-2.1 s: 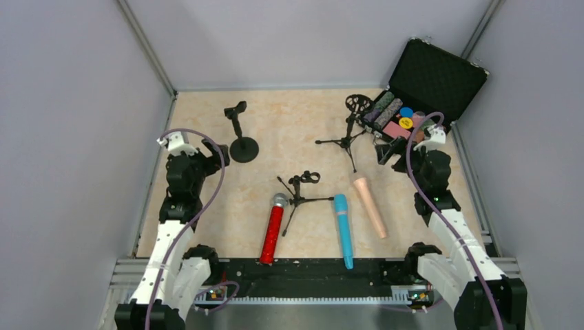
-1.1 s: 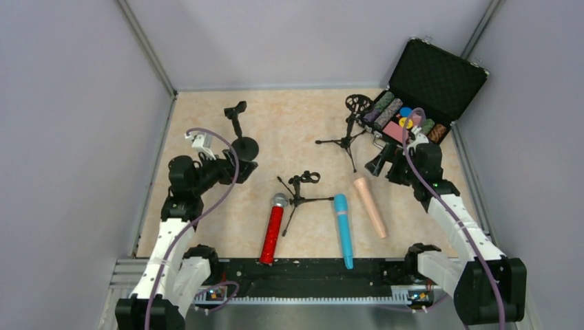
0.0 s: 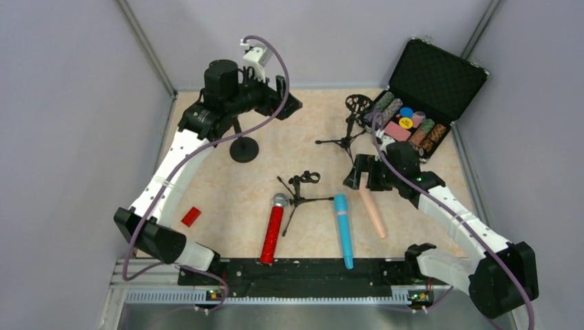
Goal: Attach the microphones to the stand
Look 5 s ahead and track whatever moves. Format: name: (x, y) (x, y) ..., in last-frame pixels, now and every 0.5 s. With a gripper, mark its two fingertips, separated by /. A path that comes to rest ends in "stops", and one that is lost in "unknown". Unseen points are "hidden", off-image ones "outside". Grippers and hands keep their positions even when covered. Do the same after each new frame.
blue microphone: (344, 231) (344, 231) (345, 231) (347, 228) (345, 211) (343, 175) (343, 139) (336, 119) (326, 114) stops
robot's left gripper: (279, 95)/(301, 103) (269, 117)/(292, 124) (259, 109)/(284, 116) (258, 109)/(283, 115) (256, 108)/(282, 114) (252, 108)/(279, 113) (265, 110)/(289, 119) (304, 123)/(315, 136) (318, 135)/(323, 145) (319, 139)/(323, 144) (319, 140)/(323, 145)
robot's right gripper: (344, 182)/(366, 183) (338, 197)/(361, 196) (336, 214)/(354, 211) (341, 218)/(349, 216) (336, 203)/(345, 201) (337, 162)/(347, 160) (337, 128)/(346, 125) (331, 106)/(339, 102) (319, 103)/(325, 99) (312, 112)/(326, 104) (324, 118)/(329, 112)

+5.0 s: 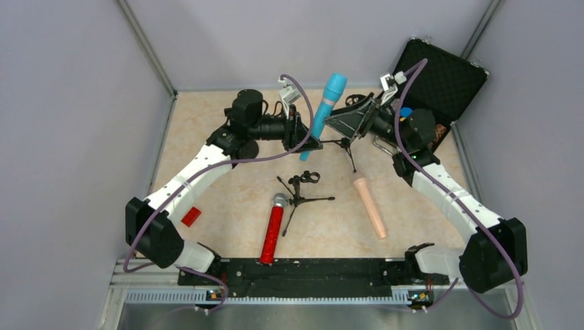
blue microphone: (323, 115) (324, 116) (324, 116) (331, 121) (341, 130) (345, 136) (346, 137) (345, 136) (343, 133) stops
robot's left gripper: (319, 140)/(323, 145) (321, 141)/(324, 146) (322, 141)/(325, 146) (318, 135)/(325, 146) (290, 119)/(307, 129) (276, 110)/(295, 127) (292, 118)/(304, 140) (301, 137)/(305, 160) (304, 149)/(305, 173) (295, 157)/(300, 184) (300, 167)/(304, 187)
robot's right gripper: (324, 118)/(329, 112) (318, 112)/(319, 109) (317, 108)/(317, 106) (323, 113)/(325, 110) (333, 127)/(337, 124) (338, 129)/(343, 126) (338, 131)/(343, 128) (337, 131)/(342, 128) (335, 129)/(339, 124) stops

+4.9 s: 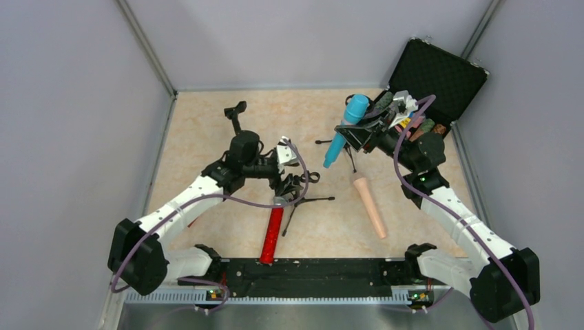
blue microphone: (345, 129) (345, 129) (345, 129) (345, 130) (346, 133) (346, 135) (344, 137) (339, 139) (335, 142) (333, 144) (329, 146)
robot's left gripper: (299, 166)/(303, 187) (304, 175)/(306, 186) (306, 173)/(307, 184) (305, 165)/(308, 189) (306, 165)/(308, 189) (307, 167)/(309, 188) (308, 174)/(309, 188) stops
robot's right gripper: (336, 126)/(341, 121) (337, 126)/(341, 121) (337, 126)/(342, 121) (337, 126)/(342, 121) (338, 129)/(342, 124) (337, 134)/(341, 127) (337, 133)/(340, 127) (326, 141)/(330, 134) (326, 140)/(331, 133) (324, 141)/(329, 135) (318, 147)/(323, 140)

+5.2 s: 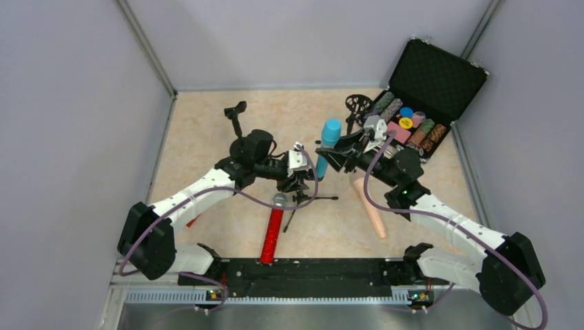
robot's right gripper: (317, 148)/(322, 140) (316, 148)/(321, 141) (317, 150)/(322, 142) (318, 151)/(323, 144) (317, 151)/(323, 144) (318, 151)/(324, 144) (308, 179)/(323, 162) (313, 183)/(328, 165) (322, 192)/(336, 178) (330, 201)/(342, 190) (332, 205)/(344, 197)

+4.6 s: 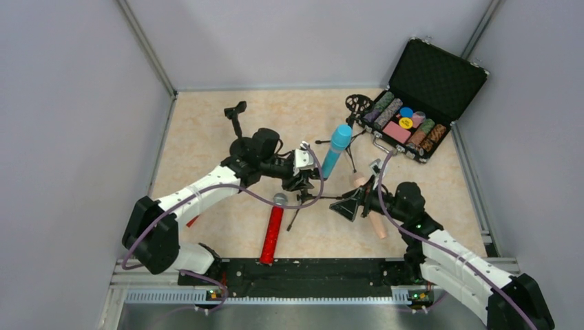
blue microphone: (337, 150) (339, 146) (340, 132) (330, 100) (318, 70) (312, 53) (309, 48) (307, 51) stops
black tripod stand with ring clip: (308, 193) (311, 191) (311, 175) (306, 148) (302, 123) (299, 107) (296, 103) (292, 106) stops
robot's left gripper: (314, 176)/(314, 187) (316, 172)/(317, 183) (316, 159)/(318, 169) (310, 131)/(315, 141) (302, 105)/(308, 113) (299, 88)/(306, 96) (295, 85)/(302, 91) (293, 86)/(300, 92) (289, 77)/(304, 91) (282, 69)/(301, 83) (279, 72)/(297, 88)

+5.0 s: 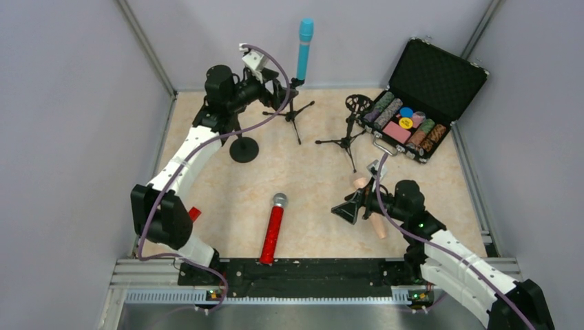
black round-base microphone stand: (241, 135) (241, 135) (241, 135) (241, 135) (241, 135) (241, 135) (246, 130) (256, 130) (277, 136) (292, 150) (297, 163)
robot's left gripper: (278, 74)/(297, 90) (277, 103)/(294, 118) (268, 112)/(287, 128) (242, 105)/(267, 121) (226, 110)/(253, 121) (221, 112)/(244, 120) (237, 112)/(246, 116) (243, 111)/(252, 116) (265, 113)/(273, 120) (288, 128)/(294, 137) (295, 142)/(300, 152)
robot's right gripper: (332, 208)/(344, 197) (331, 207)/(344, 197) (329, 199)/(343, 190) (326, 191)/(339, 182) stops

